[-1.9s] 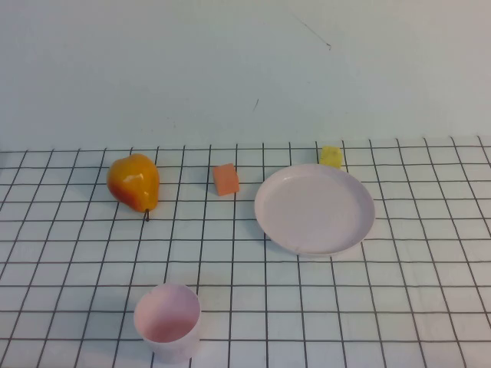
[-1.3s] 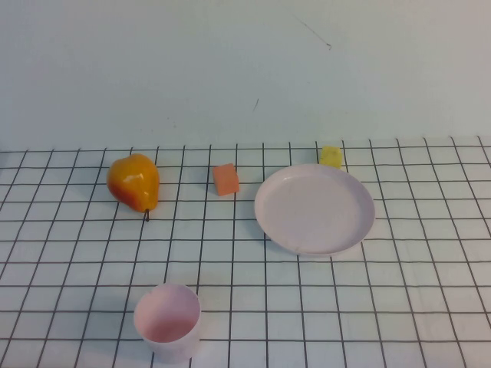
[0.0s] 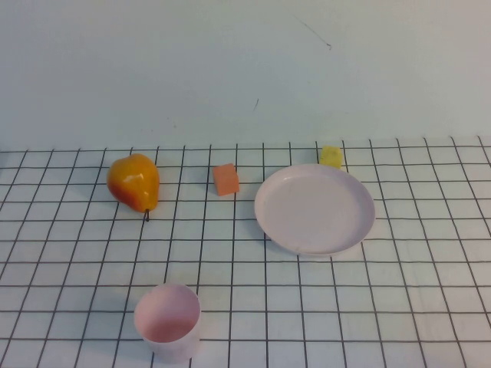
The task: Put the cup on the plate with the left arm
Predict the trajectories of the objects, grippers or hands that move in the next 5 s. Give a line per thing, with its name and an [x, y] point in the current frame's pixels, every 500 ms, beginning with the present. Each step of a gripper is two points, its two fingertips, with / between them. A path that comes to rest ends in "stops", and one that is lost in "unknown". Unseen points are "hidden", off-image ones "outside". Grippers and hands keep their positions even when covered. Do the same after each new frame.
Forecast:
pink cup: [168, 322] [168, 322] [168, 322] [168, 322] [182, 296] [218, 232] [292, 179] [308, 185] [311, 183] [313, 181] [315, 180]
robot's left gripper: outside [16, 238]/[27, 239] [94, 268]/[126, 272] [131, 292]/[160, 304] [145, 311]/[156, 315] [196, 227]/[197, 228] [273, 171]/[274, 171] [287, 180]/[296, 183] [286, 123]/[304, 128] outside outside

